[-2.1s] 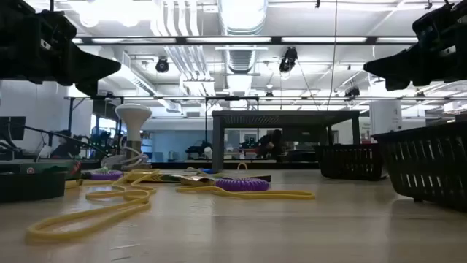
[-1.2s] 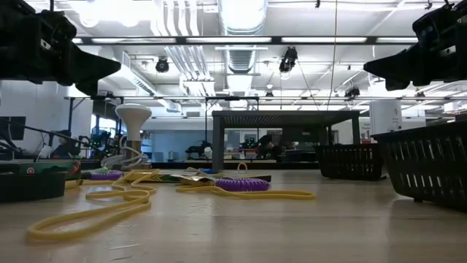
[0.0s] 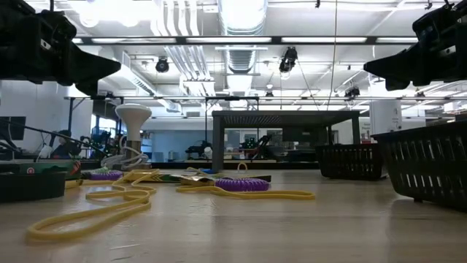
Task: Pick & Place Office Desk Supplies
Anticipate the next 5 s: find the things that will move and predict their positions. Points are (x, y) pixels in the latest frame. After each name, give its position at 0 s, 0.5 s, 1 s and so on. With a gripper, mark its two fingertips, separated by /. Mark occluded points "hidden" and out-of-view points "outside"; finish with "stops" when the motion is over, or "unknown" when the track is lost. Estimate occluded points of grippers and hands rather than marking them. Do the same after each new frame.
black plastic basket: (352, 161) (352, 161) (352, 161) (352, 161) (352, 161) (352, 161) (352, 161) (350, 158) (331, 116) (292, 21) (302, 50)
robot's right gripper: (366, 68)/(364, 68) (366, 68)/(364, 68) (366, 59)/(364, 60) outside (332, 28)/(331, 31) (345, 97)/(346, 100) (358, 149)/(358, 146) (372, 161)/(370, 160) (356, 96)/(356, 96) (314, 11)/(314, 11) (331, 82)/(331, 82)

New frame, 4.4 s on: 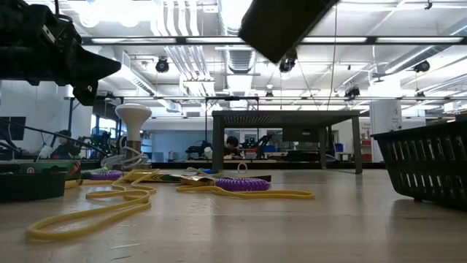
black plastic basket: (290, 15) (300, 44) (311, 74) (319, 98) stops
black plastic basket: (435, 165) (435, 165) (435, 165) (435, 165) (435, 165) (435, 165) (429, 153) (421, 139) (362, 118) (270, 93) (254, 96)
robot's right gripper: outside (331, 76)/(331, 76) (337, 91)/(337, 92) (341, 92)/(339, 92) (341, 65)/(339, 65) (379, 49)/(371, 58) outside/(437, 139) (460, 156)/(457, 157) (276, 51)/(276, 51) (252, 78)/(252, 78) (255, 96)/(255, 96)

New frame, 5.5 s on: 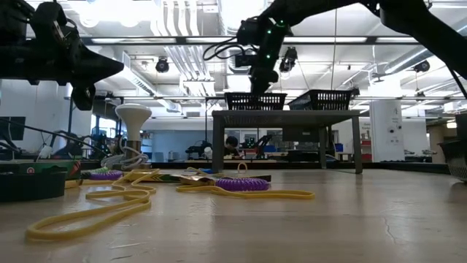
robot's right gripper: (251, 104)/(251, 103) (245, 62)/(243, 65) (255, 101)/(254, 101) (252, 105)/(252, 105) (242, 105)/(242, 104) (265, 74)/(264, 74) (341, 82)/(340, 83) (321, 99)/(321, 99) (307, 71)/(308, 71) (331, 96)/(333, 96) (332, 96)/(334, 96)

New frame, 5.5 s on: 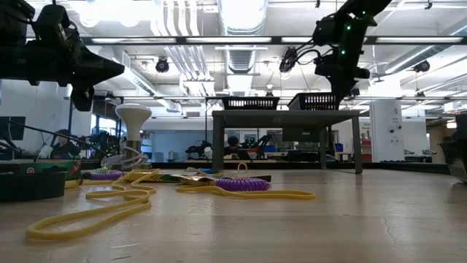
black plastic basket: (463, 160) (463, 160) (463, 160) (463, 160) (463, 160) (463, 160) (463, 160) (412, 123) (295, 82) (246, 84) (251, 95)
robot's right gripper: (334, 104)/(335, 104) (329, 102)/(330, 102) (325, 101)/(326, 101) (323, 85)/(324, 85) (383, 44)/(381, 48) outside outside outside (255, 53)/(255, 53) (254, 81)/(254, 81) (256, 88)/(256, 88)

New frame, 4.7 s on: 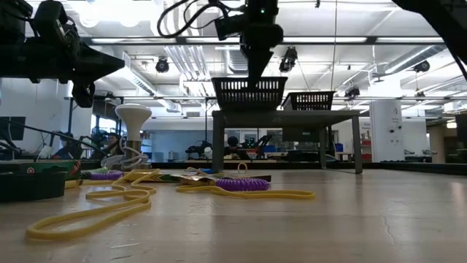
robot's right gripper: (254, 87)/(254, 87) (256, 88)/(256, 88) (259, 89)/(258, 88) (272, 73)/(271, 72) (302, 57)/(301, 58) (316, 91)/(311, 94) (315, 84)/(308, 89) (308, 59)/(304, 61) (342, 89)/(344, 88) (324, 100)/(329, 100) (327, 66)/(333, 65)

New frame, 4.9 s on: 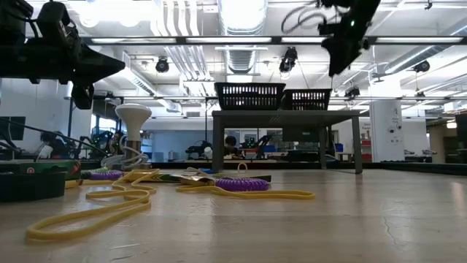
yellow Crayola crayon box: (225, 179) (225, 179) (225, 179) (225, 179) (225, 179) (222, 178) (238, 91) (241, 73) (245, 92) (239, 177) (238, 180)
robot's left gripper: (125, 67)/(125, 65) (126, 54)/(126, 53) (144, 86)/(142, 85) (177, 152)/(156, 168) (191, 170)/(175, 187) (188, 176)/(187, 177) (207, 56)/(207, 56) (209, 60)/(209, 60) (215, 56)/(214, 56) (209, 36)/(206, 25) (190, 124)/(190, 114)
robot's right gripper: (329, 75)/(335, 73) (328, 58)/(324, 65) (321, 53)/(315, 66) (320, 49)/(315, 62) (319, 50)/(314, 62) (319, 50)/(313, 62) (301, 60)/(296, 68) (261, 45)/(258, 60) (229, 66)/(230, 74) (245, 79)/(245, 79) (273, 127)/(275, 131)

